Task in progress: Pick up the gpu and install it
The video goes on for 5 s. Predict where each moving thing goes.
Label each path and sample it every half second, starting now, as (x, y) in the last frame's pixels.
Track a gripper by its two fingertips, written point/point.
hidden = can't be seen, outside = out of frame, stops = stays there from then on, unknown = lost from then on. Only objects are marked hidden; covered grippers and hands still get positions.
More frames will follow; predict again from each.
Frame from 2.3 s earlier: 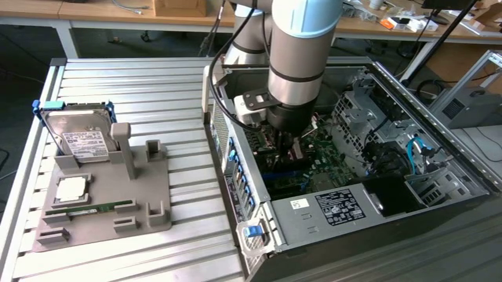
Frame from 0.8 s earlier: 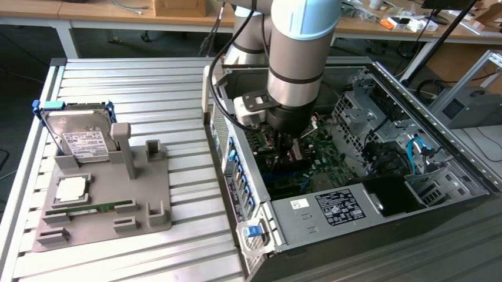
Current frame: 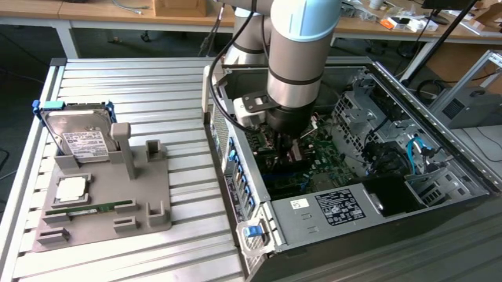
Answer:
gripper: (278, 160)/(280, 167) (277, 160)/(280, 167) (277, 161)/(280, 167) (277, 161)/(280, 168) (277, 162)/(280, 168) (277, 162)/(280, 168) (276, 160)/(280, 170) (275, 156)/(282, 173) (276, 154)/(283, 170) (279, 143)/(287, 160) (281, 135)/(286, 144)

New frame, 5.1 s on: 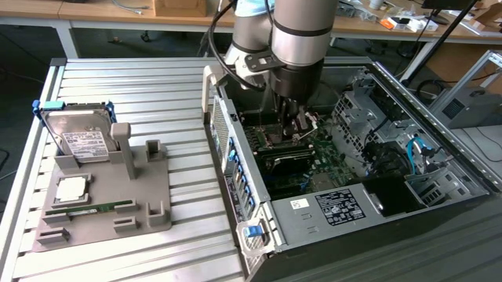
gripper: (282, 136)/(284, 140) (282, 138)/(283, 139) (276, 140)/(276, 140) (279, 141)/(279, 142) (287, 142)/(287, 142) (296, 141)/(296, 142) (303, 141)/(303, 141) (307, 141)/(307, 141) (308, 141)/(308, 141) (308, 141)/(308, 141) (303, 141)/(303, 142)

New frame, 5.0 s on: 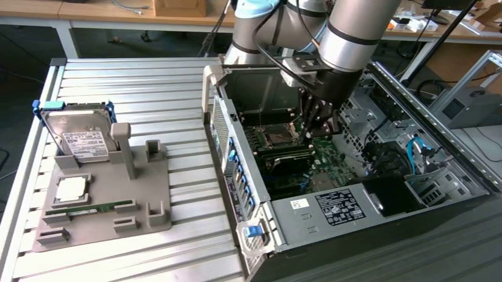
gripper: (303, 141)/(303, 142) (294, 143)/(294, 143) (286, 145)/(286, 145) (281, 148)/(281, 148) (277, 150)/(277, 151) (273, 153)/(273, 153) (270, 155)/(270, 155) (270, 156)/(270, 156) (269, 157)/(269, 158) (269, 157)/(269, 157) (267, 154)/(267, 154)

